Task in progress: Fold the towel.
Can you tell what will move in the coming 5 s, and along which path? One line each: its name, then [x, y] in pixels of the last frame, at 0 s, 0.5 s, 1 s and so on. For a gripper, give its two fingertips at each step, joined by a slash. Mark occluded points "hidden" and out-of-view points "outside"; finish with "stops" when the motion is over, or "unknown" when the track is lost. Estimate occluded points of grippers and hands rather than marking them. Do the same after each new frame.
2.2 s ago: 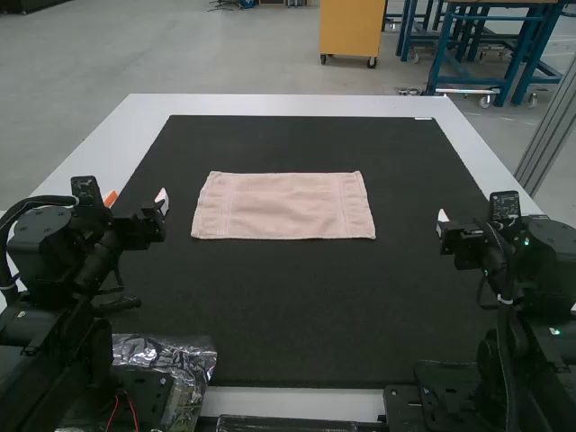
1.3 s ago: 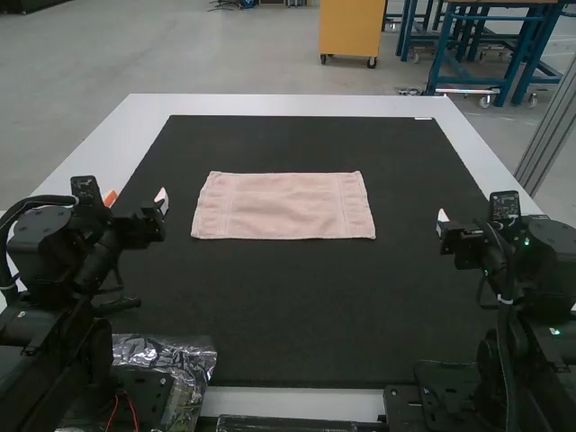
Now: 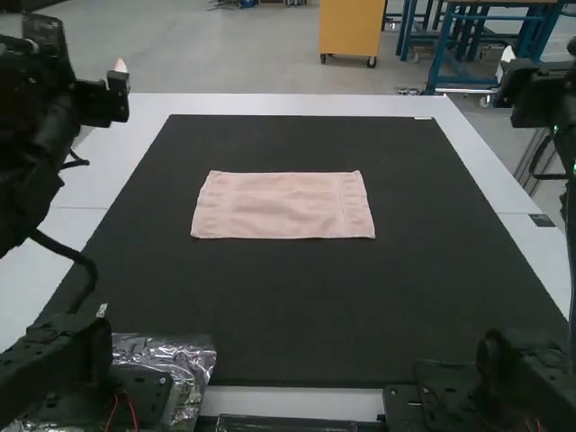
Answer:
robot's left gripper: [50, 61]/[117, 68] [132, 159]/[173, 154] [168, 191]/[203, 187] [177, 191]/[210, 191] [183, 186]/[215, 188] [188, 188]/[218, 189] [189, 189]/[219, 191] [209, 189]/[209, 189] [209, 175]/[209, 175] [200, 176]/[200, 176] [186, 172]/[215, 174]
robot's right gripper: [507, 49]/outside [417, 152]/[456, 155] [394, 172]/[429, 173] [367, 180]/[399, 178] [355, 192]/[384, 189] [349, 186]/[377, 182] [351, 187]/[378, 181] [363, 184]/[363, 184] [370, 172]/[370, 172] [382, 172]/[382, 172] [366, 168]/[395, 166]

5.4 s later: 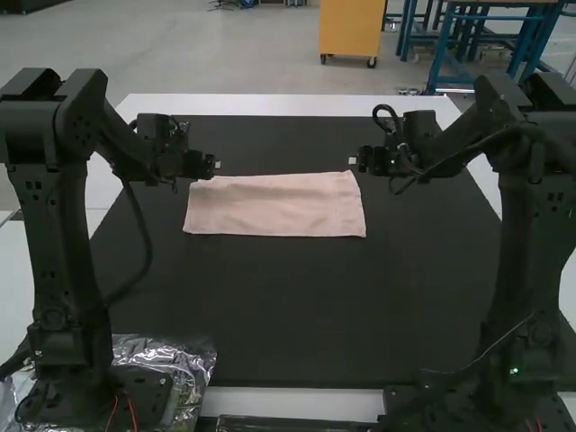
pink towel: [275, 205] [275, 205] [275, 205] [274, 204] [275, 201] [280, 196] [283, 205] [283, 214] [283, 216] stops
robot's left gripper: [184, 162]/[215, 163] [181, 179]/[212, 179] [182, 187]/[212, 187] [198, 187]/[198, 187] [197, 168]/[197, 168] [197, 163]/[197, 163] [194, 181]/[194, 181] [184, 208]/[200, 208] [160, 203]/[192, 202] stops
robot's right gripper: [351, 159]/[379, 156] [340, 172]/[367, 168] [337, 183]/[363, 178] [352, 182]/[352, 182] [354, 168]/[354, 168] [367, 168]/[367, 168] [374, 182]/[374, 182] [368, 210]/[386, 209] [362, 203]/[390, 202] [355, 210]/[383, 207] [365, 214]/[366, 214]

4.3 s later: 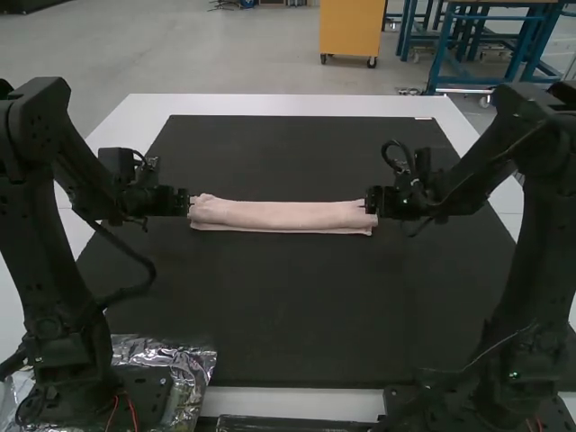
pink towel: [283, 216] [283, 216] [292, 219] [320, 217] [302, 215] [288, 213] [279, 213] stops
robot's left gripper: [160, 202]/[192, 199] [160, 202]/[192, 199] [159, 195]/[191, 193] [164, 189]/[197, 188] [167, 183]/[200, 183] [161, 175]/[196, 176] [160, 178]/[195, 178] [160, 178]/[195, 179] [153, 176]/[190, 178] [140, 158]/[181, 159] [125, 124]/[171, 125]
robot's right gripper: [357, 202]/[385, 200] [359, 214]/[376, 212] [378, 217]/[378, 217] [401, 192]/[401, 192] [327, 189]/[327, 189] [290, 192]/[290, 192] [263, 190]/[263, 190] [233, 192]/[248, 189] [255, 168]/[255, 168] [260, 203]/[260, 203] [261, 210]/[261, 210]

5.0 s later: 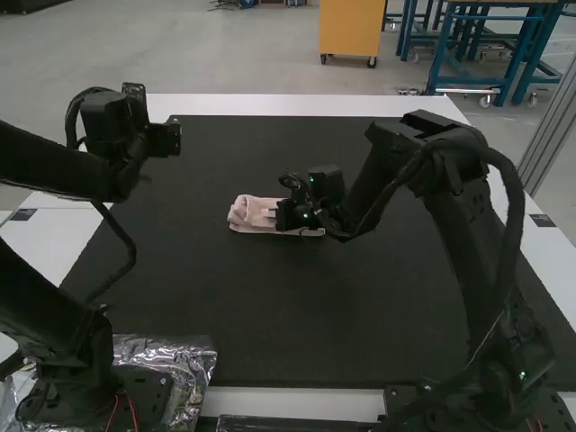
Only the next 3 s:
robot's left gripper: [125, 124]/[171, 125] [102, 51]/[157, 53] [66, 19]/[132, 23] outside/[60, 38] [26, 79]/[102, 86] [97, 173]/[152, 176] [100, 195]/[153, 195]
robot's right gripper: [261, 210]/[261, 210] [283, 53]/[311, 51] outside outside [502, 79]/[571, 72] [453, 174]/[506, 169] [458, 209]/[511, 206]

